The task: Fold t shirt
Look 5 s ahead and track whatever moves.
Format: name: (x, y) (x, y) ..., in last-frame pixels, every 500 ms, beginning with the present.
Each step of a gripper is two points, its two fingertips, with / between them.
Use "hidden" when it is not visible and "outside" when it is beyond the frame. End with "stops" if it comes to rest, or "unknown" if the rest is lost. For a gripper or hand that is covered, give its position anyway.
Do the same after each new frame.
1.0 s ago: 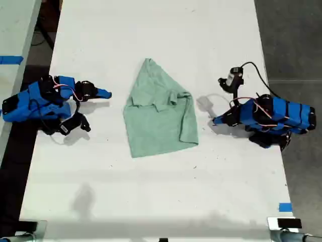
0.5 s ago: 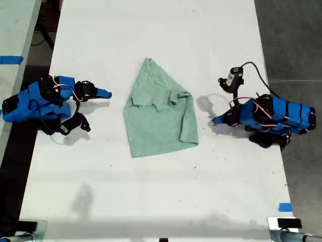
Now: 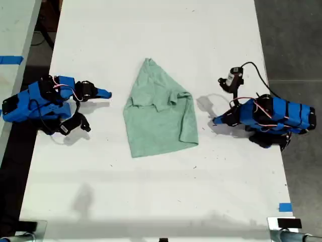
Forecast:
robot's left gripper: (111, 96)/(111, 96) (111, 96)/(111, 96) (111, 96)/(111, 96) (112, 99)/(112, 99) (112, 99)/(113, 99) (116, 118)/(122, 116) (140, 136)/(144, 136) (133, 126)/(134, 126) (156, 125)/(165, 127) (146, 107)/(157, 107) (112, 94)/(114, 91)

